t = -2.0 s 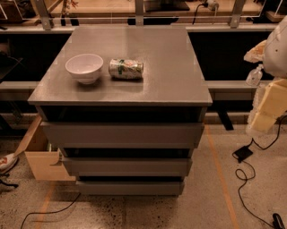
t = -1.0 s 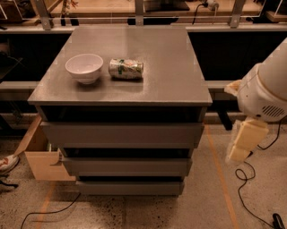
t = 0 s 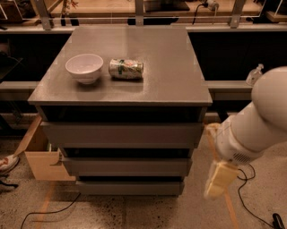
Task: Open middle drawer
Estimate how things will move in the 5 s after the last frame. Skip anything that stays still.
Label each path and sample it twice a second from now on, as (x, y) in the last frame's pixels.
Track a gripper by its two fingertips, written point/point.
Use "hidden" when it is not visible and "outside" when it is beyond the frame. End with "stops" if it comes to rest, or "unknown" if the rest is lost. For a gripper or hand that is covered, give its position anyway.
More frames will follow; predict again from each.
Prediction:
robot gripper: (207, 127)/(209, 197) (191, 149)/(193, 213) (176, 165)/(176, 225) (169, 168)/(166, 222) (167, 165)/(164, 218) (163, 161)/(160, 210) (160, 156)/(156, 201) (156, 152)/(151, 196) (152, 149)/(147, 192) (149, 152)/(144, 191) (148, 158)/(144, 186)

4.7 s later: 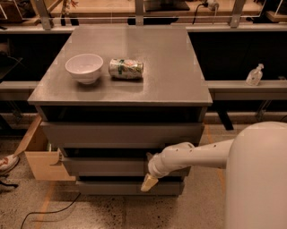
grey middle drawer: (127, 164) (127, 167) (126, 170) (126, 173) (126, 175) stops
robot gripper: (148, 154)/(143, 190) (149, 160)/(145, 183) (148, 166)/(146, 182) (148, 172)/(148, 183) (150, 177)/(150, 187) (150, 177)/(149, 187) (151, 177)/(150, 187) (155, 166)/(152, 200) (157, 161)/(152, 206) (159, 161)/(153, 207) (159, 167)/(154, 205)

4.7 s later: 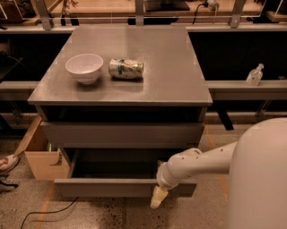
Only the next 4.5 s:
grey middle drawer: (126, 175) (125, 176) (125, 178) (125, 181) (124, 185) stops
robot gripper: (159, 161)/(153, 207) (159, 170)/(154, 204) (159, 179)/(155, 201) (159, 189)/(157, 203) (161, 195)/(159, 213) (162, 197)/(160, 214) (162, 198)/(160, 214) (162, 199)/(160, 214) (167, 192)/(162, 218) (173, 181)/(165, 225)

